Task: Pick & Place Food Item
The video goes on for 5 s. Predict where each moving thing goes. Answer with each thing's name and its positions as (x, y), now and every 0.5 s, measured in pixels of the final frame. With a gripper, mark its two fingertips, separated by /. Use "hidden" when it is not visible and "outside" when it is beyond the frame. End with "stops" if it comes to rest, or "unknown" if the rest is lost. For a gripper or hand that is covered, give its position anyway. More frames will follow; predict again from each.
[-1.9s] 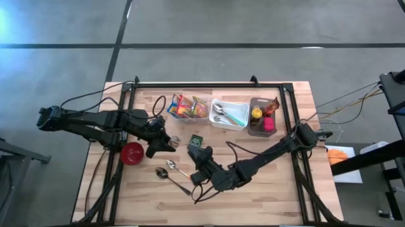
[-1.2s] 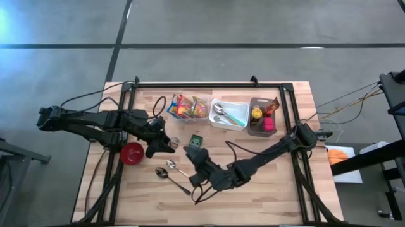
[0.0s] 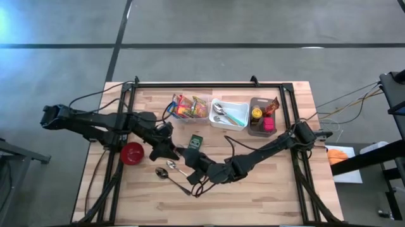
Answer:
small clear jar: (175, 151) (177, 153) (177, 154) (178, 154) (179, 154) (179, 154) (181, 154) (183, 159) (182, 159) (179, 158) (178, 159)
robot's left gripper: (179, 154)/(178, 159) (180, 158)/(178, 163) (180, 159)/(179, 163) (182, 156)/(182, 159) (182, 156)/(182, 159) (182, 155)/(180, 162) (177, 150)/(172, 162) (174, 146)/(171, 164) (171, 149)/(168, 169) (176, 148)/(175, 168) (182, 148)/(177, 168)
robot's right gripper: (182, 151)/(176, 148) (182, 150)/(176, 149) (180, 151)/(176, 151) (181, 152)/(176, 152) (181, 151)/(177, 150) (181, 151)/(179, 148) (181, 153)/(182, 147) (180, 163)/(182, 153) (179, 165)/(181, 154) (176, 164)/(178, 154) (175, 168)/(176, 157)

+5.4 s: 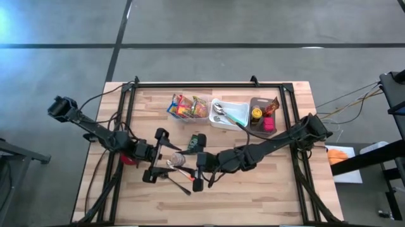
small clear jar: (177, 160) (175, 161) (173, 163) (173, 164) (174, 164) (174, 165) (169, 173) (167, 175) (172, 174) (176, 175) (178, 180)
robot's left gripper: (181, 152)/(176, 172) (181, 153)/(175, 172) (185, 155)/(180, 175) (184, 161)/(181, 171) (185, 162)/(182, 172) (185, 163)/(182, 172) (182, 172)/(178, 181) (177, 176)/(173, 185) (184, 173)/(180, 182) (190, 180)/(185, 188) (190, 183)/(184, 191)
robot's right gripper: (174, 166)/(175, 155) (171, 166)/(173, 156) (170, 168)/(171, 157) (170, 170)/(171, 159) (170, 170)/(171, 159) (173, 176)/(173, 158) (179, 175)/(176, 158) (188, 183)/(182, 168) (188, 187)/(181, 175) (189, 190)/(180, 179) (191, 191)/(181, 181)

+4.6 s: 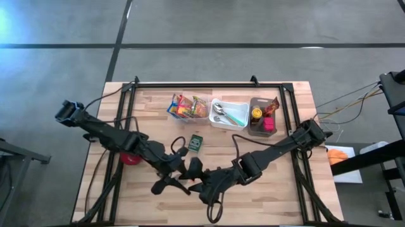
small clear jar: (177, 176) (178, 181) (178, 174) (179, 155) (178, 151) (178, 148) stops
robot's left gripper: (191, 180)/(187, 188) (188, 185)/(182, 193) (189, 186)/(183, 194) (187, 148)/(188, 157) (185, 144)/(186, 152) (188, 142)/(190, 150) stops
robot's right gripper: (189, 189)/(180, 179) (191, 193)/(181, 184) (190, 203)/(181, 195) (187, 178)/(194, 158) (178, 152)/(188, 138) (179, 150)/(189, 139) (178, 151)/(187, 140) (179, 150)/(189, 141) (177, 151)/(187, 143) (175, 149)/(185, 141) (174, 151)/(183, 144)

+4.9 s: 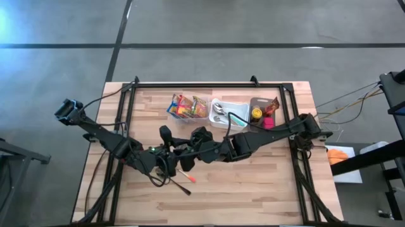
small clear jar: (181, 147) (181, 147) (181, 146) (184, 148) (203, 140) (231, 115) (256, 98) (263, 90) (265, 95) (264, 100) (263, 106)
robot's left gripper: (190, 141)/(191, 149) (189, 141)/(190, 149) (189, 139)/(190, 151) (184, 135)/(186, 154) (172, 127)/(178, 147) (159, 121)/(166, 138) (162, 127)/(166, 144) stops
robot's right gripper: (174, 151)/(184, 143) (176, 150)/(181, 145) (178, 151)/(183, 146) (180, 152)/(185, 146) (194, 148)/(199, 142) (237, 127)/(244, 123) (257, 106)/(264, 103) (268, 98)/(275, 97) (264, 101)/(270, 97) (263, 104)/(268, 101) (262, 112)/(267, 109)

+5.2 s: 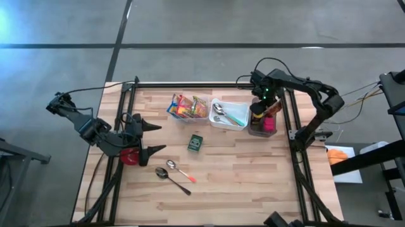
robot's left gripper: (162, 127)/(166, 146) (162, 127)/(166, 145) (162, 127)/(166, 145) (162, 127)/(166, 146) (162, 127)/(166, 146) (162, 127)/(166, 145) (163, 132)/(166, 150) (165, 137)/(167, 155) (173, 154)/(169, 172) (180, 160)/(173, 175) (182, 162)/(175, 174)
robot's right gripper: (261, 113)/(265, 109) (260, 113)/(265, 109) (259, 113)/(265, 109) (258, 114)/(266, 109) (260, 113)/(268, 107) (261, 107)/(270, 102) (259, 109)/(267, 102) (234, 133)/(241, 123) (228, 145)/(235, 134) (225, 151)/(231, 139) (225, 154)/(231, 142)

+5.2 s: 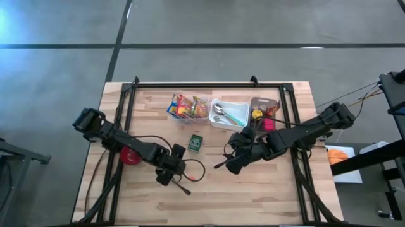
orange-handled spoon: (180, 171) (180, 171) (180, 171) (181, 172) (187, 173) (192, 170) (192, 167) (193, 167) (193, 166) (194, 162) (216, 144)
robot's left gripper: (182, 163)/(177, 173) (180, 165)/(176, 173) (177, 171)/(176, 172) (176, 174)/(176, 174) (185, 171)/(185, 171) (187, 172)/(187, 172) (188, 177)/(188, 177) (189, 175)/(189, 175) (188, 176)/(188, 176) (185, 172)/(185, 172) (174, 154)/(174, 154)
robot's right gripper: (224, 155)/(230, 143) (223, 155)/(229, 143) (221, 156)/(227, 144) (220, 159)/(224, 146) (213, 174)/(214, 159) (202, 182)/(200, 171) (200, 177)/(198, 166) (200, 174)/(198, 170) (199, 172)/(199, 172) (203, 166)/(203, 166) (224, 137)/(224, 137)

